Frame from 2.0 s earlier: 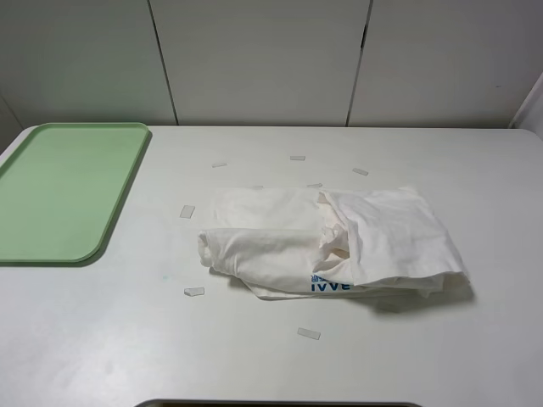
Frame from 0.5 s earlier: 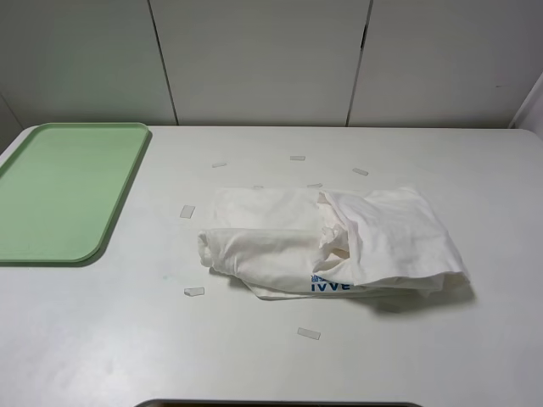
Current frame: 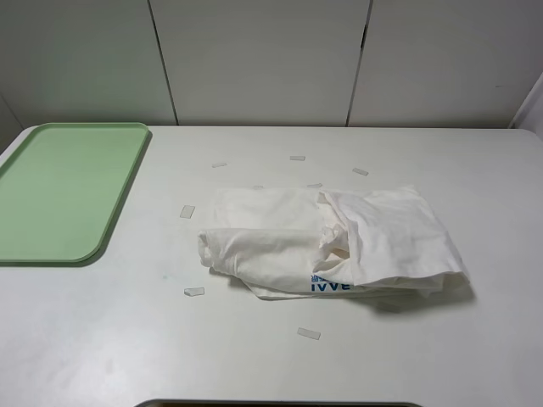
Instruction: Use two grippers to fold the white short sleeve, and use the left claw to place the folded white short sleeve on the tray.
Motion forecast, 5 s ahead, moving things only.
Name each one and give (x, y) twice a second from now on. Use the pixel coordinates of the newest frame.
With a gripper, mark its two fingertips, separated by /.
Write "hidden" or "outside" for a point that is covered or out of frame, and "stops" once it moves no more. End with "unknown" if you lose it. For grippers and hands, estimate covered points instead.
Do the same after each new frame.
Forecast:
white short-sleeve shirt: (334, 242) (334, 242) (334, 242) (334, 242) (334, 242) (334, 242) (334, 242) (334, 242) (332, 243) (329, 244) (318, 246)
black robot gripper: outside outside outside outside (36, 179)/(0, 174) (146, 204)/(84, 202) (217, 241)/(156, 238) (249, 255)/(194, 250) (253, 259)/(212, 255) (246, 259)/(222, 256) (230, 254)/(219, 253)

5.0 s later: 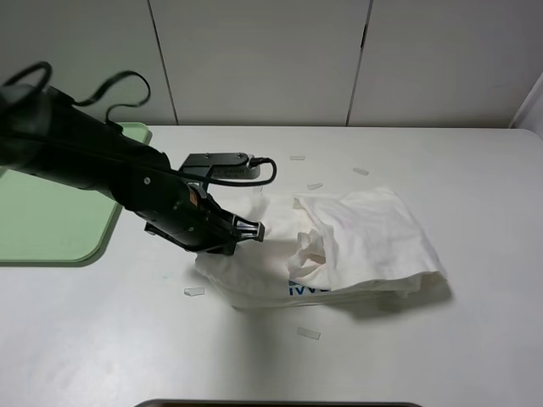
white short-sleeve shirt: (318, 246) (246, 240) (151, 231) (168, 245) (219, 258) (280, 269) (288, 271) (290, 267) stops
black robot gripper: (230, 254)/(219, 253) (168, 218)/(157, 215) (56, 198)/(44, 192) (115, 213)/(104, 208) (199, 240)/(189, 235) (286, 271)/(277, 265) (311, 293)/(300, 286) (326, 287)/(278, 241) (319, 272)/(272, 227) (313, 257)/(265, 213) (299, 252)/(256, 208)

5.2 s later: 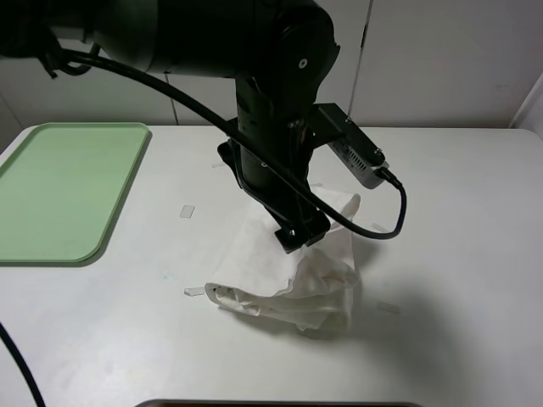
black robot gripper: (291, 252)/(252, 208) (295, 274)/(263, 226) (325, 282)/(295, 238) (340, 302)/(309, 256) (342, 303)/(300, 250) (327, 267)/(270, 212) (284, 250)/(225, 206) (273, 277)/(213, 242) (270, 292)/(216, 265) (278, 295)/(255, 284) (274, 286)/(262, 282)

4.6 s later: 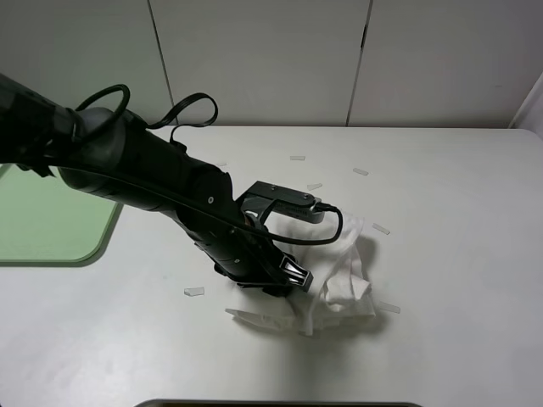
white short-sleeve shirt: (301, 269) (288, 257) (237, 223) (172, 201) (124, 174) (70, 165) (59, 160) (53, 170) stops
black robot gripper: (281, 295)/(268, 290) (270, 282)/(258, 277) (218, 244)/(207, 240) (158, 223)/(148, 218) (107, 191)/(97, 187) (51, 180)/(40, 175) (42, 177)/(26, 172) (51, 165)/(0, 152) (53, 145)/(0, 128) (57, 130)/(0, 113) outside

